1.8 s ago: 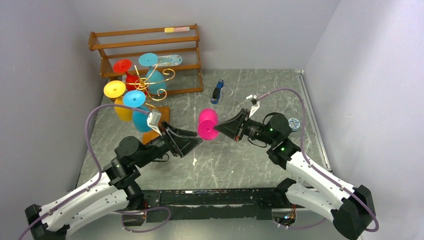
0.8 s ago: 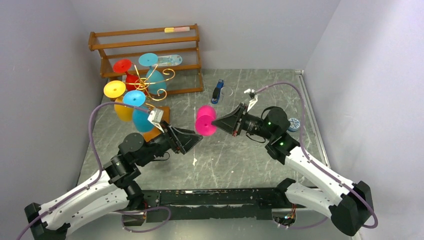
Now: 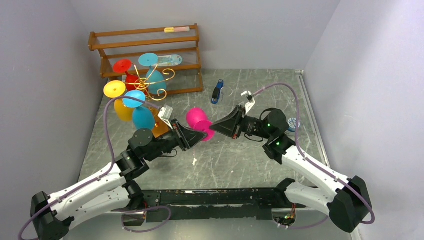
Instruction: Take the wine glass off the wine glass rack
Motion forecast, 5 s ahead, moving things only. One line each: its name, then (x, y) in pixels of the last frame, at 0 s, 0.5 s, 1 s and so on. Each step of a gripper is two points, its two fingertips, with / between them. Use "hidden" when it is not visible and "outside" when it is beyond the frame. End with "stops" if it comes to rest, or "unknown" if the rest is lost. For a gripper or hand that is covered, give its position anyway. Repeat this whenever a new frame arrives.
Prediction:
pink wine glass: (199, 123) (200, 126) (197, 127) (205, 137) (206, 138) (208, 139) (209, 139) (208, 139) stops
robot's left gripper: (206, 133)/(207, 134) (208, 137)/(208, 137) (205, 144)/(205, 144) (205, 162)/(205, 163) (199, 165)/(199, 165) (199, 163)/(199, 164) (198, 165)/(198, 165) (197, 165)/(196, 165) (195, 166)/(195, 166) (196, 163)/(195, 171) (197, 161)/(195, 172)
robot's right gripper: (210, 126)/(210, 126) (210, 129)/(210, 127) (211, 118)/(216, 113) (212, 104)/(219, 101) (210, 116)/(213, 113) (208, 126)/(208, 124) (206, 128)/(206, 127) (206, 128)/(206, 127) (205, 129)/(204, 129) stops

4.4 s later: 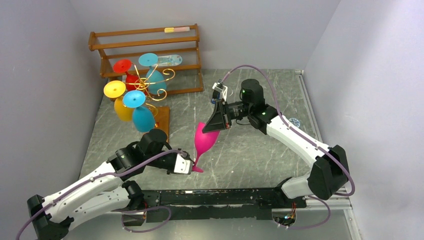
pink wine glass: (205, 142) (205, 141) (205, 139) (218, 133) (237, 125) (244, 114) (244, 110) (243, 109) stops
robot's left gripper: (196, 164)/(195, 170) (197, 161)/(195, 172) (196, 157)/(194, 170) (197, 148)/(196, 171) (193, 141)/(197, 164) (192, 140)/(198, 163) (192, 142)/(197, 164) (191, 142)/(196, 164) (192, 143)/(197, 165) (192, 143)/(197, 165) (194, 147)/(197, 169)
robot's right gripper: (202, 131)/(202, 131) (202, 130)/(202, 130) (202, 131)/(202, 130) (213, 128)/(214, 127) (237, 112)/(237, 112) (244, 104)/(245, 104) (241, 101)/(242, 101) (240, 100)/(240, 100) (238, 99)/(238, 99) stops

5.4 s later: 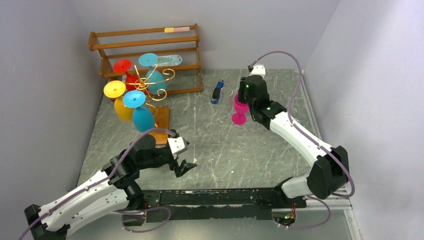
blue wine glass: (140, 113) (140, 113) (140, 113) (140, 113) (140, 113) (140, 113) (140, 113) (141, 109) (147, 101) (157, 98) (166, 96)
gold wire glass rack with wooden base: (151, 107) (151, 107) (151, 107) (151, 107) (151, 107) (151, 107) (151, 107) (155, 104) (164, 99) (174, 97) (181, 95)
yellow wine glass: (121, 103) (121, 103) (121, 103) (121, 103) (121, 103) (121, 103) (121, 103) (124, 96) (134, 87) (145, 83) (155, 81)
red wine glass: (129, 78) (129, 78) (129, 78) (129, 78) (129, 78) (129, 78) (129, 78) (140, 74) (153, 68) (165, 66) (175, 65)
light teal wine glass: (154, 76) (154, 76) (154, 76) (154, 76) (154, 76) (154, 76) (154, 76) (162, 73) (173, 68) (185, 67) (195, 66)
robot's left gripper: (190, 144)/(197, 164) (173, 137)/(188, 143) (161, 138)/(178, 137) (167, 142)/(184, 144) (172, 142)/(189, 147) (172, 142)/(189, 147) (172, 142)/(189, 147) (173, 142)/(189, 147) (173, 142)/(190, 147) (172, 141)/(189, 146) (171, 132)/(190, 137)
robot's right gripper: (240, 90)/(244, 90) (249, 87)/(257, 88) (215, 86)/(222, 85) (171, 72)/(180, 70) (160, 70)/(170, 69) (161, 73)/(168, 72) (161, 72)/(166, 72) (167, 71)/(173, 71) (177, 66)/(183, 66) (194, 65)/(200, 65) (199, 66)/(206, 67)

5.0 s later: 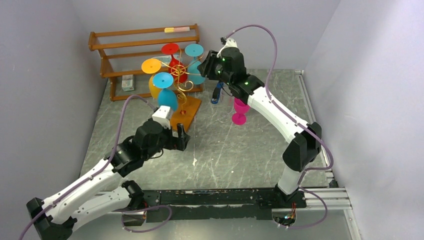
robot's left gripper: (171, 132)/(190, 137) (165, 122)/(184, 125) (145, 105)/(164, 103) (144, 88)/(159, 85) (148, 85)/(161, 82) (151, 83)/(159, 81) (152, 80)/(155, 80) (152, 79)/(152, 79) (150, 79)/(155, 78) (152, 78)/(157, 77) (155, 78)/(159, 78)
robot's right gripper: (199, 66)/(206, 67) (203, 57)/(213, 59) (213, 61)/(225, 62) (217, 77)/(229, 77) (216, 85)/(227, 86) (215, 88)/(226, 88) (215, 88)/(226, 89) stops

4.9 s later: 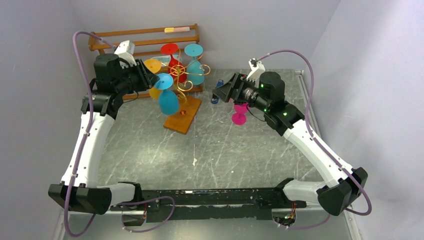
blue wine glass: (168, 96) (169, 97) (167, 97) (164, 94) (159, 88) (161, 89) (165, 91) (165, 92) (164, 94) (163, 95) (160, 94)
robot's left gripper: (154, 78)/(159, 78) (155, 79)/(161, 78) (156, 79)/(161, 79) (158, 81)/(161, 81) (161, 82)/(161, 82) (162, 83)/(162, 83) (162, 84)/(162, 84) (160, 83)/(160, 83) (156, 83)/(156, 83) (154, 84)/(154, 84) (151, 82)/(151, 81)

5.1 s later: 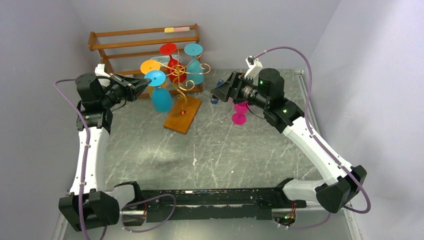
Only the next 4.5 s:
blue wine glass: (160, 93) (160, 93) (165, 91) (173, 93) (173, 99) (176, 111) (188, 121) (193, 123) (194, 120) (195, 117)
robot's left gripper: (150, 81)/(150, 81) (150, 80)/(150, 80) (156, 78)/(156, 78) (166, 80)/(166, 80) (166, 88)/(166, 88) (170, 105)/(170, 105) (186, 123)/(186, 123) (189, 125)/(189, 125) (190, 129)/(192, 133) (199, 132)/(199, 134)
robot's right gripper: (212, 90)/(222, 90) (213, 90)/(223, 90) (213, 91)/(223, 91) (213, 91)/(223, 92) (212, 94)/(221, 94) (209, 100)/(217, 99) (196, 120)/(198, 117) (194, 125)/(194, 125) (196, 123)/(196, 123) (197, 122)/(197, 122)

